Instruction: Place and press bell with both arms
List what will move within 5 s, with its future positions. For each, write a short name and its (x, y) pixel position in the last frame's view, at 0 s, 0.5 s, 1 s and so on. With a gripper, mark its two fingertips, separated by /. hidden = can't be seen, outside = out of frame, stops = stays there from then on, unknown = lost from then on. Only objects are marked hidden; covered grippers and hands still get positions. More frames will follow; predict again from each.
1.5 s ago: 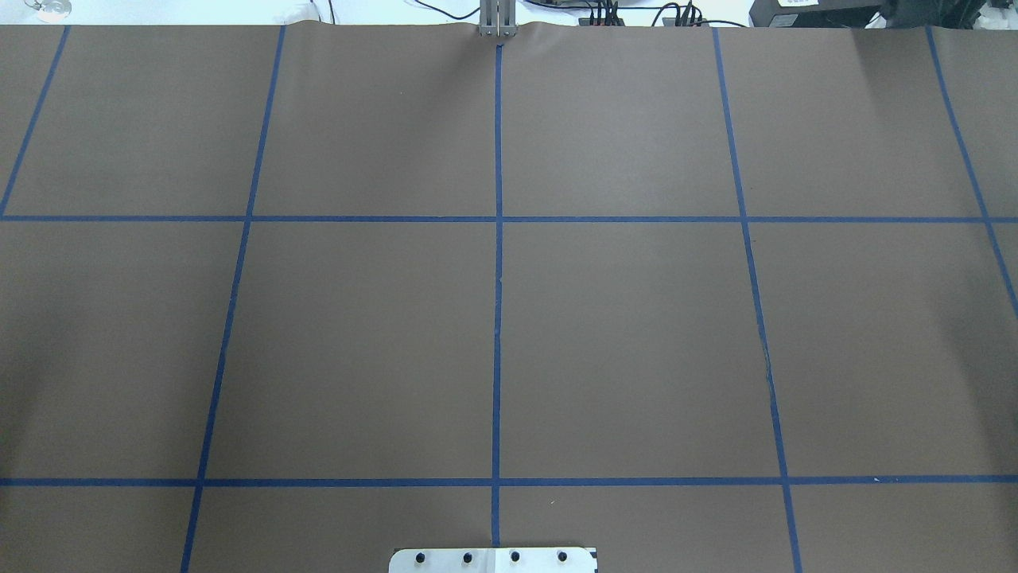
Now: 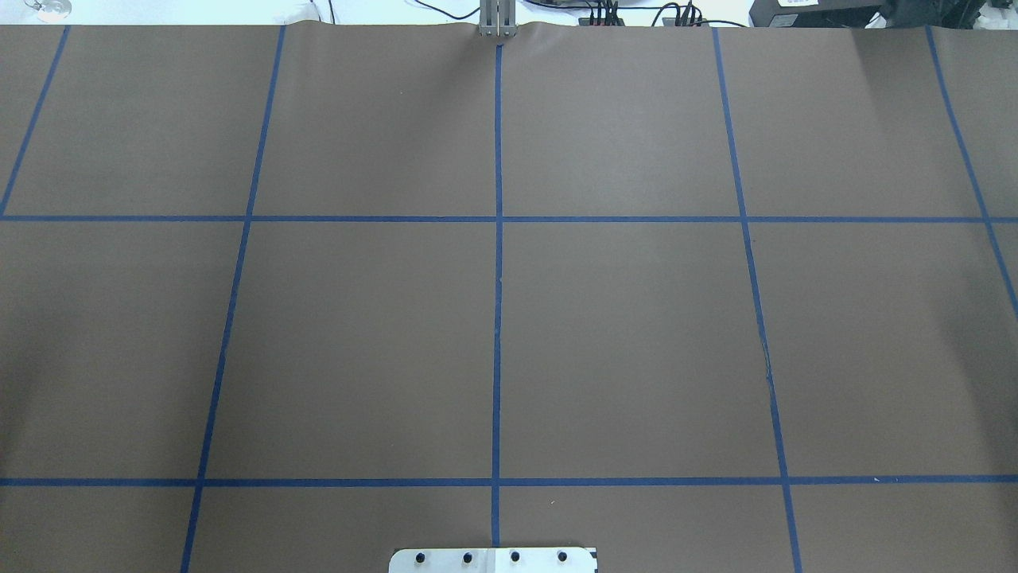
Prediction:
small blue bell: hidden hidden hidden hidden hidden hidden hidden hidden (60, 295) (188, 269) (316, 244)
robot's left gripper: outside outside outside outside outside outside outside outside (47, 275)/(78, 286) (140, 199)/(175, 210) (289, 214)/(329, 223)

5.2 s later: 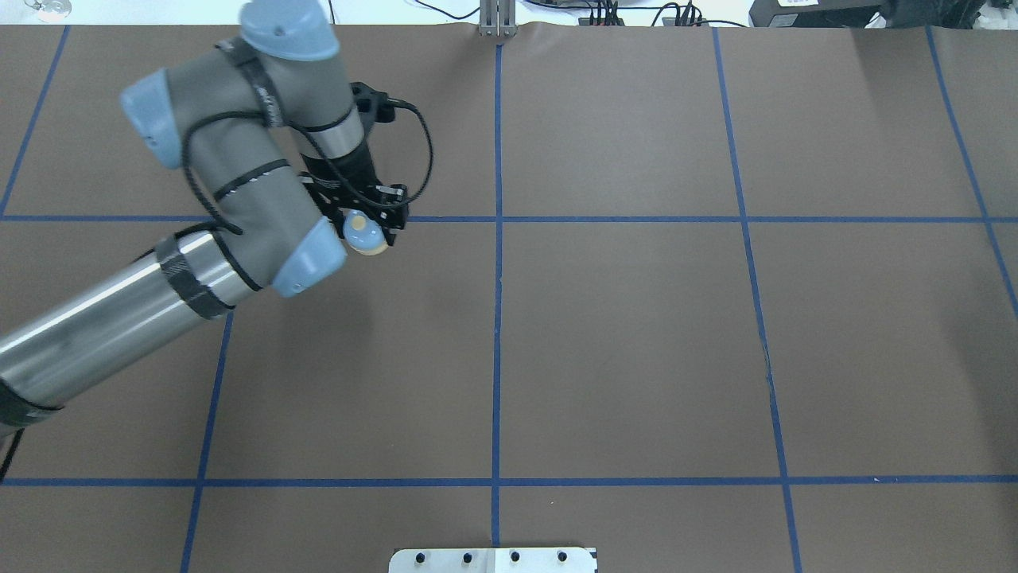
small blue bell: (364, 234) hidden hidden hidden hidden hidden hidden (495, 320) stops
robot's left gripper: (353, 234)/(395, 240) (453, 272)/(495, 276) (470, 310)/(512, 315) (476, 318)/(517, 324) (478, 322)/(519, 328) (472, 319)/(529, 327) (480, 292)/(539, 302) (450, 217)/(512, 225) (315, 178)/(374, 197) (121, 159)/(174, 194) outside

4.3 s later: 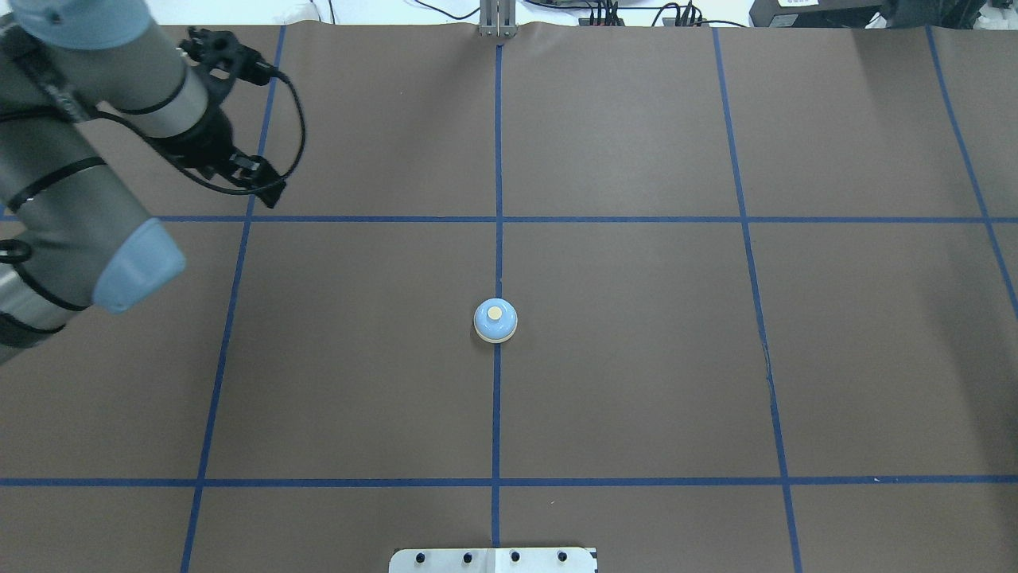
robot's left gripper: (217, 172)/(273, 199) (10, 146)/(63, 187) outside outside outside outside outside stops
robot's right gripper: outside outside outside (930, 187)/(974, 167) (760, 178)/(815, 161) (635, 210)/(697, 197) (552, 241)/(599, 235) (509, 267)/(511, 267) (503, 297)/(503, 297) (498, 311)/(498, 311) (496, 314)/(496, 314)

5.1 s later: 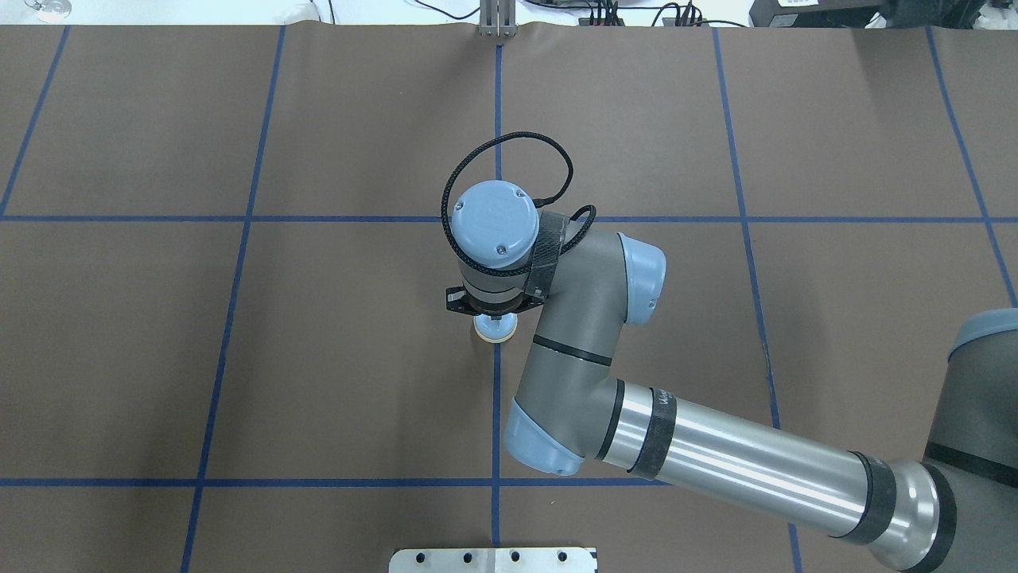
robot's right gripper: (495, 314)/(495, 314) (495, 313)/(495, 313) (493, 312)/(493, 312) (486, 301)/(486, 301) (514, 262)/(523, 262) (624, 191)/(676, 182) (810, 159)/(867, 141) (1012, 192)/outside outside outside outside

